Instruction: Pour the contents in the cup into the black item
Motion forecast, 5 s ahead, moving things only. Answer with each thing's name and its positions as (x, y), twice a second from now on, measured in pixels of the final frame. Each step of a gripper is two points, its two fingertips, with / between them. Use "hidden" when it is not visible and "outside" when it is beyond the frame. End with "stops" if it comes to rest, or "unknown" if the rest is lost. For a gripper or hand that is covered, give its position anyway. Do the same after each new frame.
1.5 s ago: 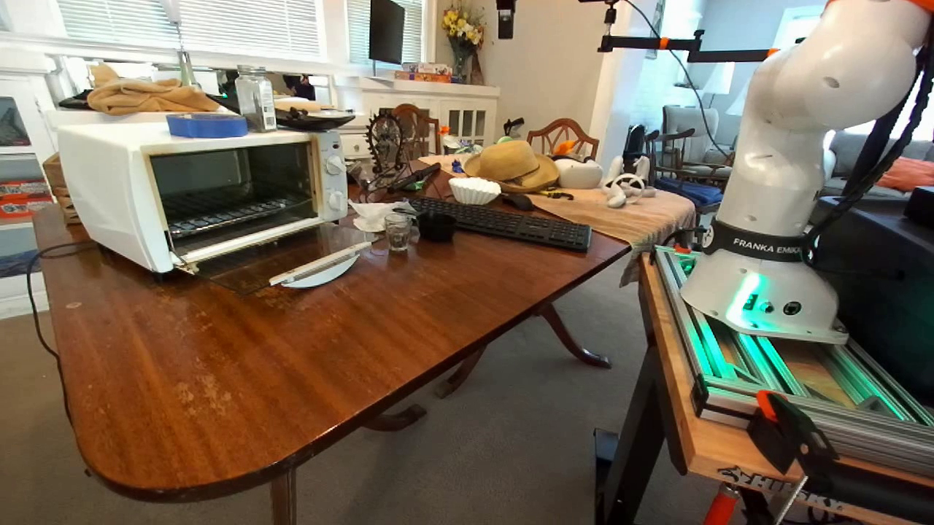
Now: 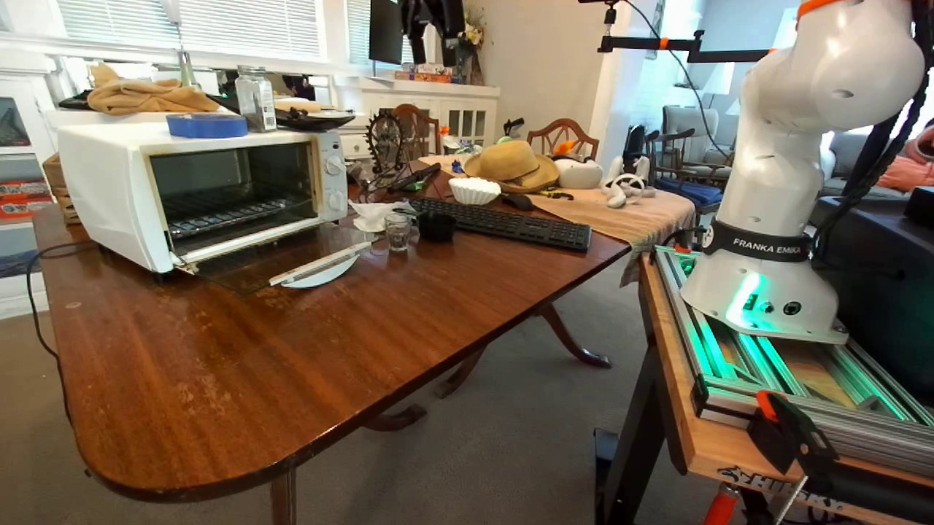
gripper: (423, 63)/(451, 66) (345, 108)/(384, 108) (373, 117)/(415, 102) (383, 116)/(423, 99) (390, 168)/(423, 157) (386, 186)/(415, 185) (373, 188)/(404, 192) (366, 191)/(399, 194) (376, 201)/(405, 208) (381, 206)/(408, 217) (382, 214)/(409, 226)

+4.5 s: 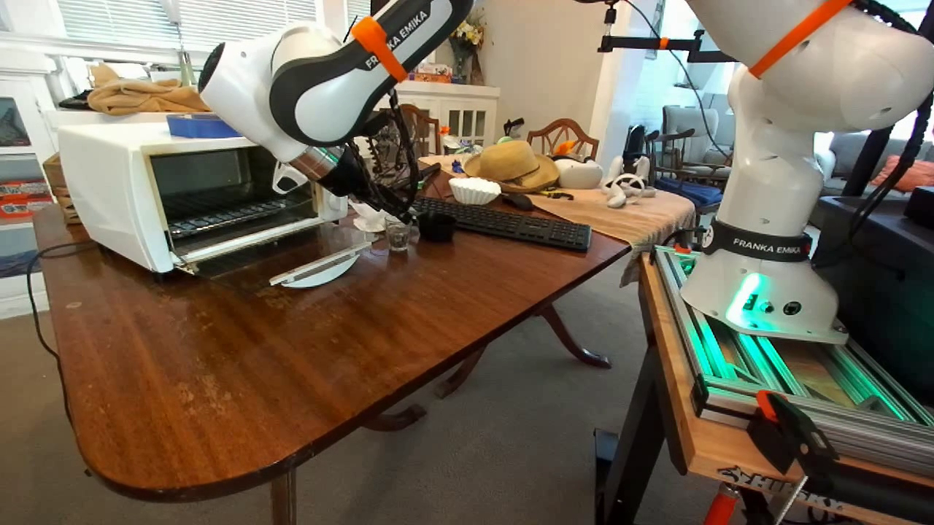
small clear glass cup: (397, 232) (397, 232) (397, 232) (397, 232) (397, 232) (397, 232) (397, 232) (396, 229) (403, 218) (412, 215) (418, 217)
gripper: (381, 206)/(408, 218) (382, 215)/(409, 227) (386, 224)/(412, 236) (382, 225)/(408, 236) (379, 231)/(404, 241) (382, 232)/(406, 242) (392, 235)/(407, 241) (395, 235)/(409, 240) (403, 211)/(415, 218) (408, 210)/(418, 218) (415, 215)/(424, 224)

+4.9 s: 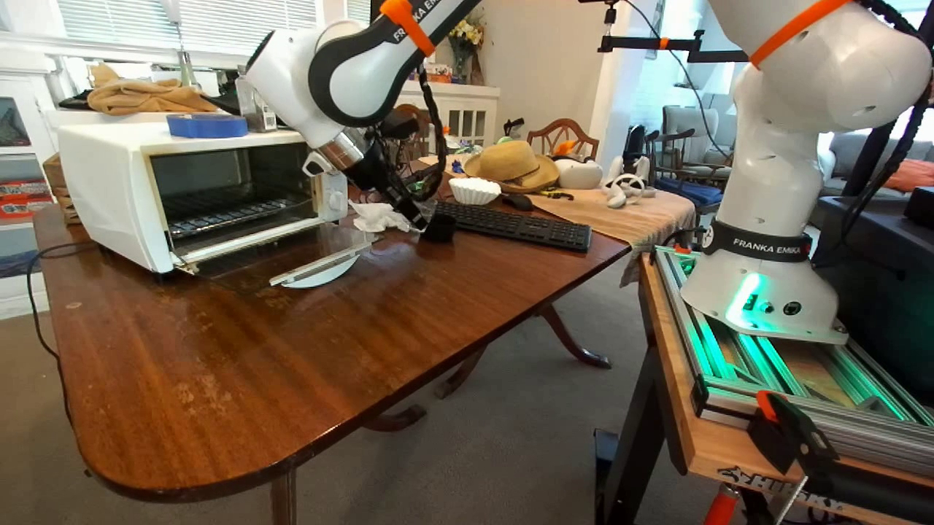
gripper: (414, 215)/(423, 224) (410, 215)/(420, 225) (398, 216)/(408, 227) (394, 207)/(405, 220) (404, 203)/(414, 217) (417, 208)/(428, 221) (417, 208)/(428, 221) (416, 204)/(426, 218) (413, 206)/(423, 219) (415, 201)/(423, 215) (415, 197)/(424, 211)

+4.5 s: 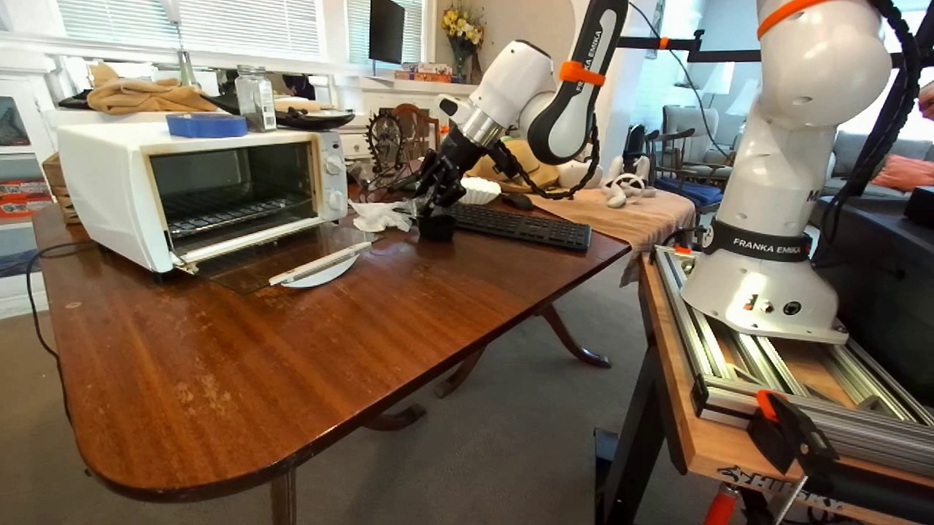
small clear glass cup: (423, 206) (422, 202) (422, 198) (422, 194) (423, 197) (423, 197) (423, 197) (420, 191) stops
gripper: (415, 202)/(423, 215) (415, 198)/(424, 212) (416, 192)/(424, 206) (416, 188)/(424, 202) (417, 190)/(425, 204) (417, 190)/(425, 204) (418, 190)/(425, 204) (415, 185)/(423, 200) stops

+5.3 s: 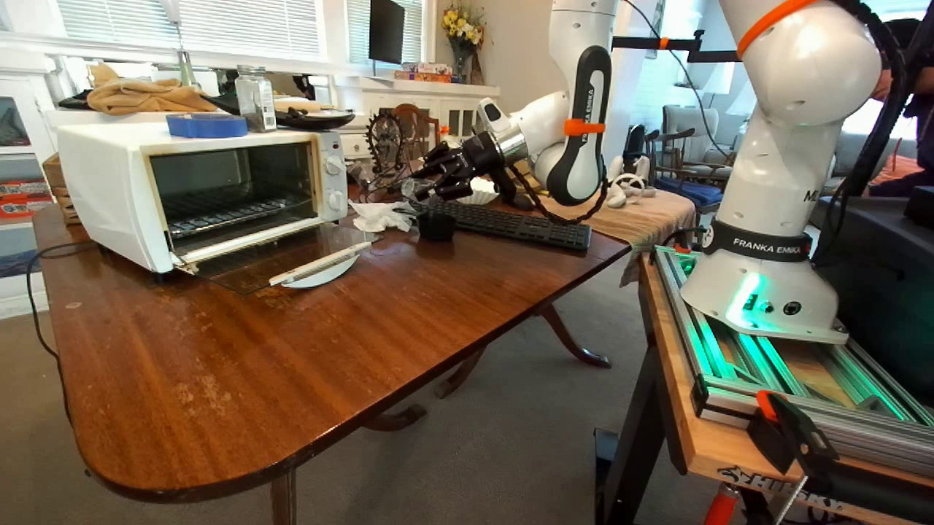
small clear glass cup: (414, 190) (413, 184) (413, 181) (427, 189) (444, 206) (455, 194) (466, 182) (488, 221) (515, 227) (530, 183) (546, 138)
gripper: (409, 183)/(416, 198) (407, 177)/(414, 193) (407, 173)/(413, 189) (422, 182)/(427, 198) (438, 199)/(444, 214) (441, 168)/(450, 184) (459, 176)/(474, 191) (476, 223)/(493, 237) (506, 232)/(524, 241) (543, 190)/(562, 193) (543, 122)/(564, 120)

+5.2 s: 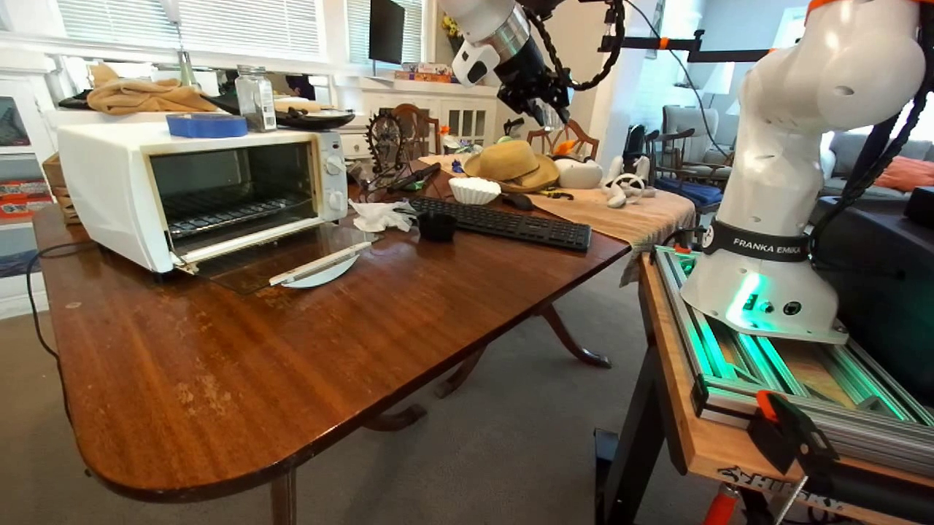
small clear glass cup: (552, 120) (523, 143) (494, 167) (467, 193) (456, 209) (455, 217) (454, 229) (453, 241) (448, 245) stops
gripper: (543, 121)/(564, 118) (529, 134)/(548, 132) (486, 160)/(504, 163) (458, 186)/(477, 191) (446, 204)/(465, 210) (452, 217)/(471, 223) (454, 231)/(472, 237) (444, 239)/(462, 246) (439, 244)/(457, 251) (434, 245)/(456, 253) (426, 245)/(460, 258)

